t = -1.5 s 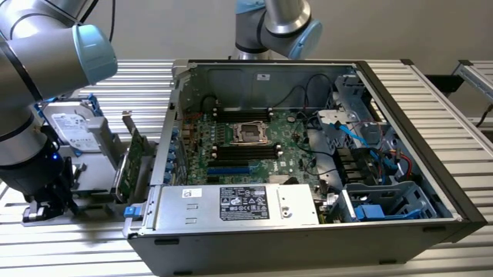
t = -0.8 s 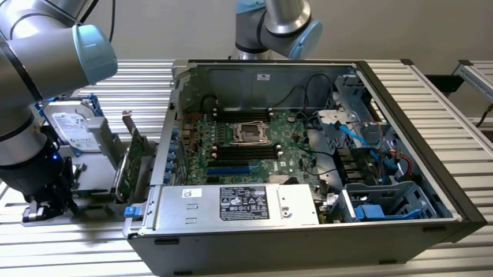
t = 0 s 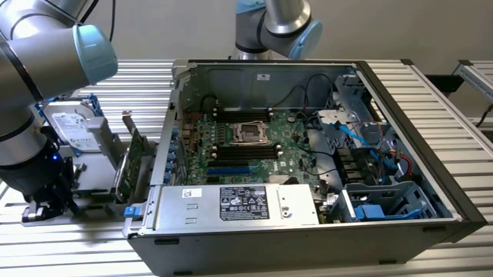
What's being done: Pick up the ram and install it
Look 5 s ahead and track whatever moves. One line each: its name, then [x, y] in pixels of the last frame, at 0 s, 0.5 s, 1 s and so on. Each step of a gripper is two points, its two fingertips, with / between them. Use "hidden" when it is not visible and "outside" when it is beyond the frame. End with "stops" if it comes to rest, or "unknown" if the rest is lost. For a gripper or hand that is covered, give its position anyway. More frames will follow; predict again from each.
green RAM stick: [68, 208] [64, 205] [60, 202] [56, 199] [52, 196] [56, 189] [61, 182] [66, 174] [71, 167] [75, 159] [79, 151]
gripper: [70, 212]/[70, 214] [70, 212]/[69, 214] [67, 209]/[66, 211] [62, 204]/[61, 206] [59, 197]/[58, 199] [64, 189]/[63, 192] [63, 182]/[62, 184] [70, 174]/[69, 176] [78, 168]/[77, 170] [82, 161]/[81, 164] [86, 153]/[85, 155]

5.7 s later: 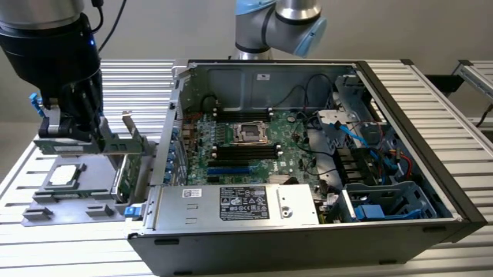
green RAM stick: [89, 146] [102, 144] [117, 143] [132, 140] [147, 139] [162, 137] [176, 134] [189, 131] [198, 126] [206, 120] [213, 113]
gripper: [96, 148]/[95, 150] [110, 146]/[109, 148] [126, 144]/[125, 146] [141, 142]/[140, 144] [155, 140]/[155, 142] [169, 137]/[169, 139] [183, 135]/[183, 137] [196, 132]/[196, 134] [206, 129]/[206, 131] [211, 121]/[212, 123] [217, 114]/[218, 116]

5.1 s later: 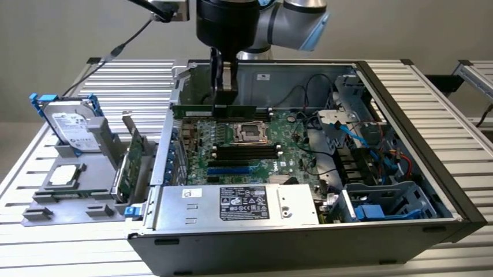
green RAM stick: [214, 112] [226, 109] [238, 108] [248, 107] [254, 106] stops
gripper: [219, 113]/[219, 115] [231, 111]/[232, 113] [244, 110]/[244, 111] [253, 108]/[254, 110] [259, 106]/[259, 108] stops

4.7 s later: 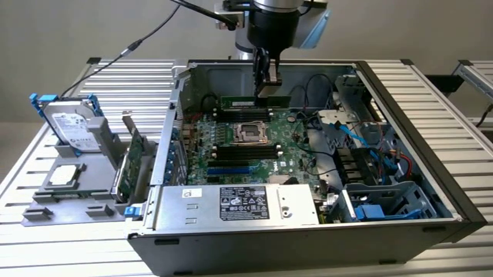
green RAM stick: [256, 102] [255, 103] [254, 105] [253, 106] [253, 109] [252, 113] [252, 117] [252, 121] [252, 125] [251, 130] [250, 134]
gripper: [259, 103]/[259, 104] [259, 103]/[259, 104] [259, 103]/[259, 104] [257, 105]/[257, 106] [256, 109]/[256, 110] [256, 113]/[256, 114] [256, 117]/[256, 119] [256, 121]/[256, 123] [255, 125]/[256, 127] [255, 130]/[255, 131] [254, 135]/[254, 136]

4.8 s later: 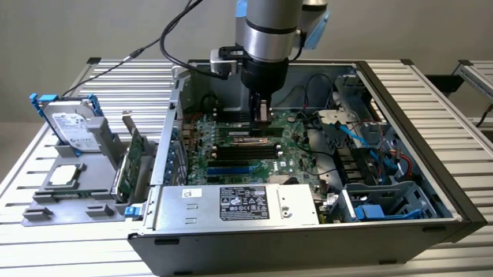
green RAM stick: [250, 132] [250, 136] [249, 140] [248, 143] [248, 146] stops
gripper: [254, 133]/[254, 134] [253, 137]/[253, 139] [252, 141]/[252, 143] [251, 144]/[252, 146] [251, 147]/[251, 148] stops

